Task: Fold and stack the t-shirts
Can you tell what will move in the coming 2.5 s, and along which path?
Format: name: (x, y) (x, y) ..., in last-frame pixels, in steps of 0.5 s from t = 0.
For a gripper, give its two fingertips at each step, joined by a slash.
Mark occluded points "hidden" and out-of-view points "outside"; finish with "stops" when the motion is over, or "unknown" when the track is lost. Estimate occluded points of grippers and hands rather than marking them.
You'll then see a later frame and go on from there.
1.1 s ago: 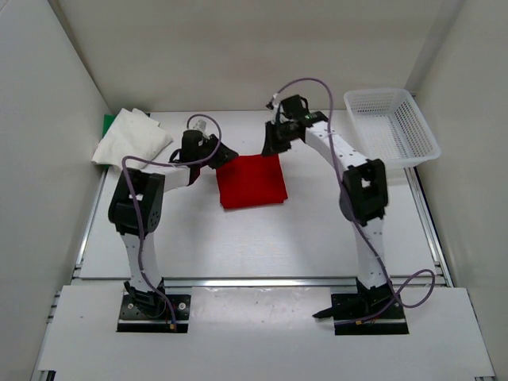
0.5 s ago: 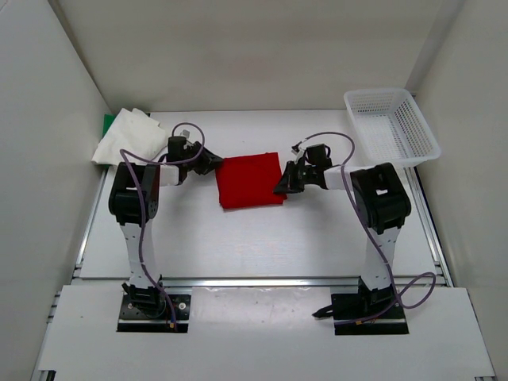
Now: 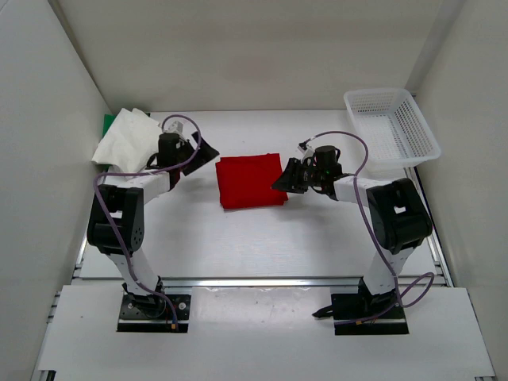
folded red t-shirt: (252, 181) (252, 181) (249, 158) (195, 135) (140, 139) (138, 145)
robot's left gripper: (200, 163)/(217, 153) (214, 184)/(228, 177) (240, 171)/(240, 171) (196, 96)/(197, 95) (117, 169)/(122, 147) (132, 176)/(144, 156)
robot's right gripper: (273, 188)/(278, 190) (275, 199)/(280, 201) (279, 202)/(283, 203) (281, 212)/(285, 214) (273, 224)/(277, 224) (265, 235)/(278, 234)

